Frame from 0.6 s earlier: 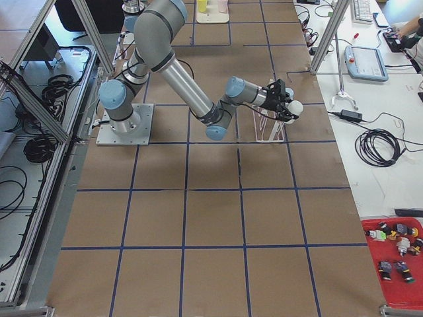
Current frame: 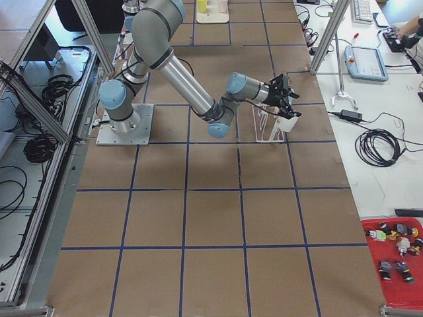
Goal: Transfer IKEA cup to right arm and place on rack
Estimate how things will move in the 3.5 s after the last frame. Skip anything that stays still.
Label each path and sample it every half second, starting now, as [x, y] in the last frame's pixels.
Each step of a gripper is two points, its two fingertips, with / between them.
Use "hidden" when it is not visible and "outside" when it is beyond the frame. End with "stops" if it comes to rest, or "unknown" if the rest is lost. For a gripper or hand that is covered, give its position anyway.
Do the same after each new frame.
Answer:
robot's right gripper: [300, 96]/[302, 113] [301, 85]/[303, 103] [287, 78]/[287, 95] [261, 66]/[261, 81] [234, 58]/[233, 73] [227, 48]/[227, 62] [232, 42]/[232, 55] [232, 41]/[232, 54]

